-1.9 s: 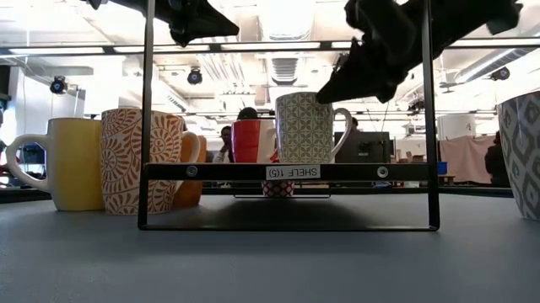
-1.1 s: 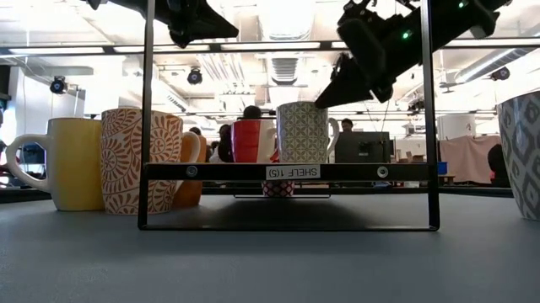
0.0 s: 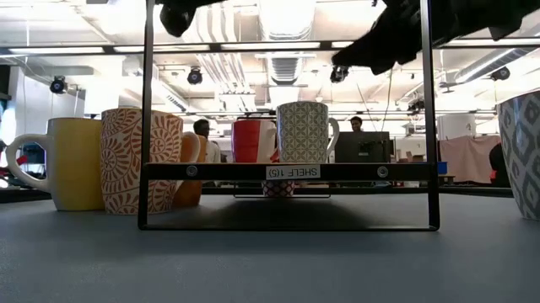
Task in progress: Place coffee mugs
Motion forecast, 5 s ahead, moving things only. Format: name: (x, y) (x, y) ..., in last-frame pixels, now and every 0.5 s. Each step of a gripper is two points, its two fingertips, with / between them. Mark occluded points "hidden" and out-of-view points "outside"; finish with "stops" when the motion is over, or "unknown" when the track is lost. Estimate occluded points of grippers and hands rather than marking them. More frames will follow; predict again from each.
robot's left gripper: outside outside outside (213, 28)/(213, 28) (201, 37)/(201, 37) (215, 11)/(216, 2) (180, 91)/(180, 92) (185, 124)/(184, 125) (182, 138)/(181, 139) (185, 146)/(184, 146) (183, 150)/(183, 151)
robot's right gripper: (334, 57)/(333, 57) (348, 55)/(348, 55) (352, 31)/(352, 31) (361, 23)/(361, 23) (360, 25)/(360, 25) (362, 20)/(361, 21) (362, 20)/(361, 21) (362, 22)/(362, 22) (362, 26)/(362, 26) stops

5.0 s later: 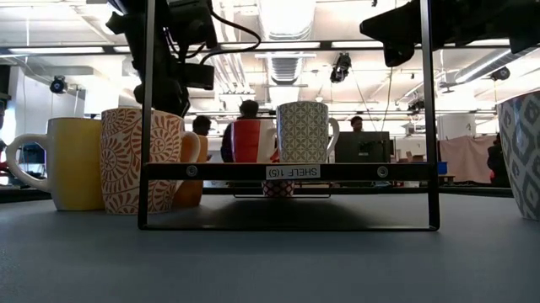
plain orange mug: (177, 171) (186, 149) (227, 114) (234, 131) (237, 135) (239, 138) (239, 138) (239, 138) (239, 138) (243, 138) (245, 138)
robot's left gripper: (183, 150)/(183, 151) (188, 121)/(188, 121) (216, 102)/(216, 102) (222, 118)/(222, 118) (227, 121)/(227, 120) (227, 119)/(230, 117) (227, 120)/(230, 117) (226, 104)/(229, 102) (205, 106)/(205, 106) (218, 129)/(218, 129) (214, 118)/(214, 118)
robot's right gripper: (362, 26)/(362, 26) (362, 26)/(362, 26) (363, 27)/(362, 27) (363, 29)/(363, 30) (363, 29)/(363, 30) (363, 30)/(363, 30) (363, 30)/(363, 30) (363, 30)/(363, 30) (363, 30)/(363, 30) (363, 31)/(363, 31) (362, 38)/(361, 39)

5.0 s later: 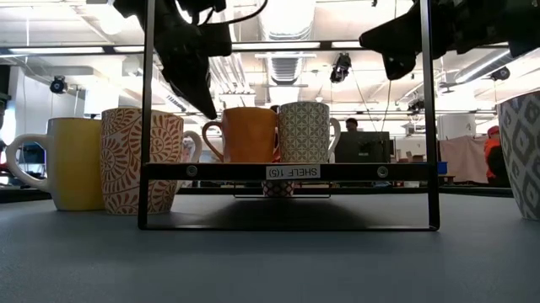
gray diamond patterned mug: (536, 157) (536, 157) (536, 157) (536, 157) (536, 157) (536, 157) (528, 155) (456, 94) (379, 114) (358, 135) (341, 138)
robot's left gripper: (214, 118)/(214, 118) (215, 95)/(215, 95) (222, 60)/(222, 60) (228, 54)/(228, 54) (236, 45)/(236, 45) (236, 45)/(236, 45) (238, 43)/(238, 43) (240, 48)/(240, 48) (241, 51)/(241, 51) (241, 55)/(241, 55) (238, 57)/(238, 57)
robot's right gripper: (362, 38)/(361, 39) (354, 38)/(354, 38) (410, 42)/(410, 42) (496, 60)/(496, 60) outside/(527, 94) (538, 115)/(515, 122) (517, 124)/(516, 124) (450, 83)/(451, 83) (388, 101)/(388, 101) (359, 125)/(359, 125) (344, 124)/(345, 124)

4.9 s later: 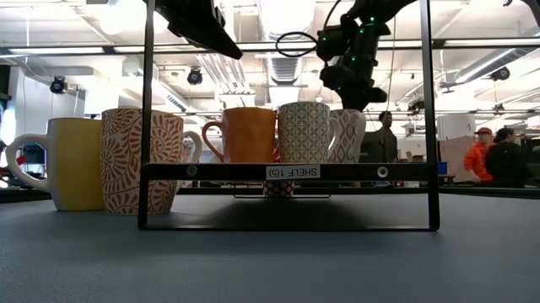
gray diamond patterned mug: (345, 138) (328, 138) (321, 140) (321, 141) (320, 141) (320, 141) (316, 141) (315, 141) (316, 141) (316, 141) hidden
robot's right gripper: (347, 124)/(347, 124) (333, 126)/(333, 126) (323, 125)/(323, 125) (322, 126)/(322, 126) (322, 126)/(322, 126) (323, 130)/(323, 130) (322, 133)/(322, 133) (320, 133)/(321, 133) (319, 132)/(322, 133) (313, 116)/(320, 120) (349, 125)/(349, 125)

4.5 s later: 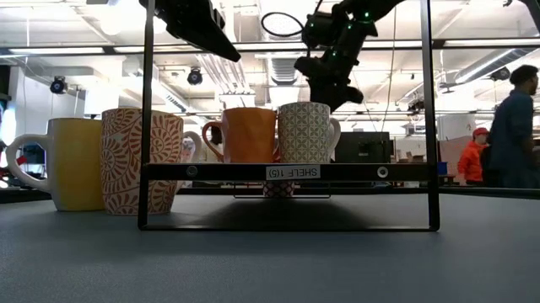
robot's left gripper: (238, 58)/(238, 58) (238, 58)/(238, 58) (238, 58)/(238, 58) (235, 60)/(235, 60) (238, 57)/(238, 57) (238, 56)/(238, 56) (229, 58)/(229, 58) (172, 50)/(172, 50) (98, 53)/(98, 52) (53, 92)/(40, 85) (68, 106)/(55, 104)
robot's right gripper: (313, 116)/(320, 120) (349, 125)/(349, 125) (326, 130)/(326, 130) (334, 110)/(334, 110) (351, 88)/(351, 88) (354, 68)/(354, 68) (354, 52)/(354, 52) (355, 43)/(355, 43) (354, 41)/(354, 41) (355, 52)/(355, 52) (356, 57)/(356, 57)

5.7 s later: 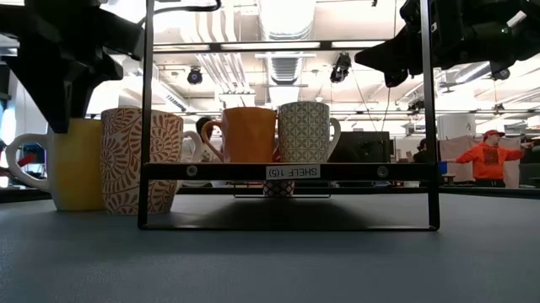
yellow and white mug: (69, 164) (69, 164) (63, 154) (113, 88) (186, 46) (231, 41) (234, 84) (234, 94) (234, 104) (234, 113) (238, 116)
robot's left gripper: (73, 132)/(63, 133) (72, 132)/(67, 133) (68, 124)/(68, 124) (112, 59)/(112, 59) outside (219, 7)/(219, 7) (225, 55)/(225, 55) (230, 63)/(230, 63) (235, 73)/(235, 73) (230, 78)/(230, 77) (234, 86)/(233, 85)

